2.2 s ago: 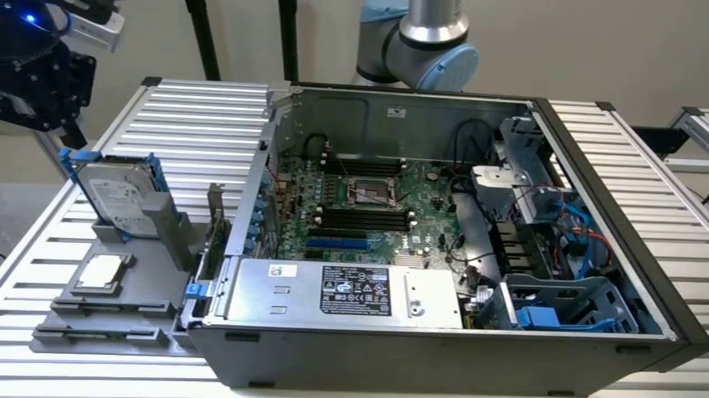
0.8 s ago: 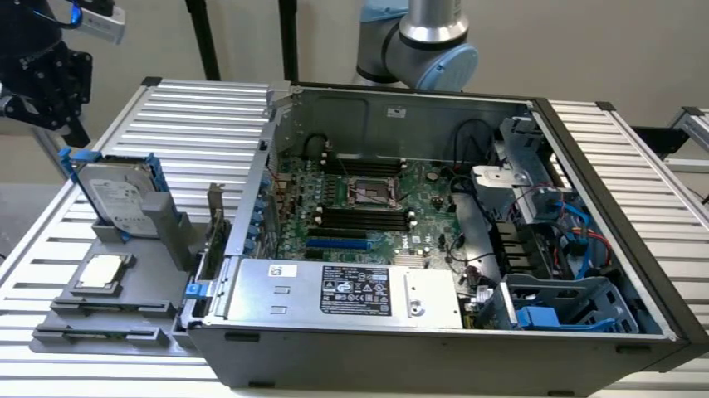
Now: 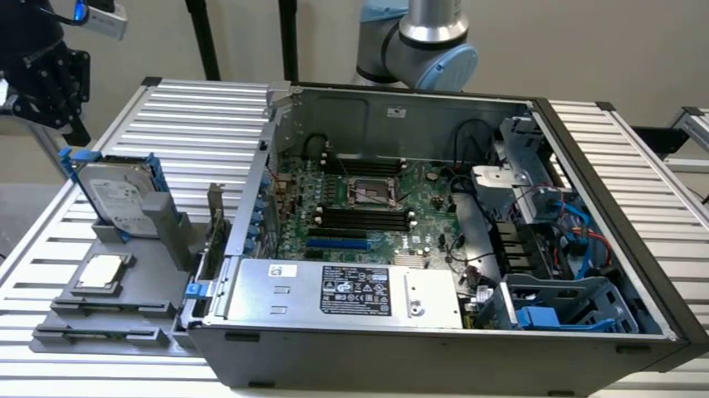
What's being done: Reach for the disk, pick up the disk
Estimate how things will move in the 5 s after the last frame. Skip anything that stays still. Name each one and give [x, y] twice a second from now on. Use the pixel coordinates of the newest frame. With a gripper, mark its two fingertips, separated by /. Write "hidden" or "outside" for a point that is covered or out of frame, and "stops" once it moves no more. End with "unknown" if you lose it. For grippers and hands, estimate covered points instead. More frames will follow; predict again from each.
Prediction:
black robot gripper: [79, 145]/[84, 142] [76, 150]/[88, 139] [73, 156]/[91, 135] [75, 161]/[94, 139] [78, 167]/[97, 145] [81, 172]/[100, 150] [85, 177]/[103, 155] [87, 181]/[104, 159] stops

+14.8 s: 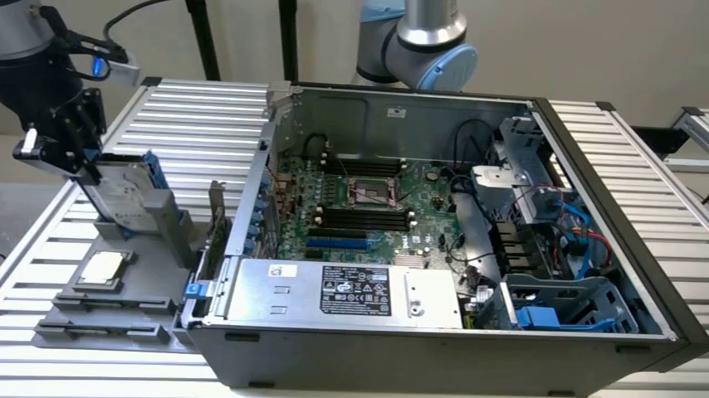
hard disk in blue caddy: [122, 192] [121, 188] [119, 181] [116, 173] [114, 165] [111, 156] [113, 146] [121, 131] [130, 116] [138, 102] [146, 87]
black robot gripper: [92, 184]/[97, 174] [90, 179]/[95, 169] [87, 172]/[92, 162] [82, 162]/[88, 152] [77, 152]/[84, 142] [73, 142]/[79, 132] [73, 129]/[79, 120] [80, 113]/[86, 104] [87, 97]/[93, 87] [95, 80]/[100, 71] [102, 64]/[107, 55]

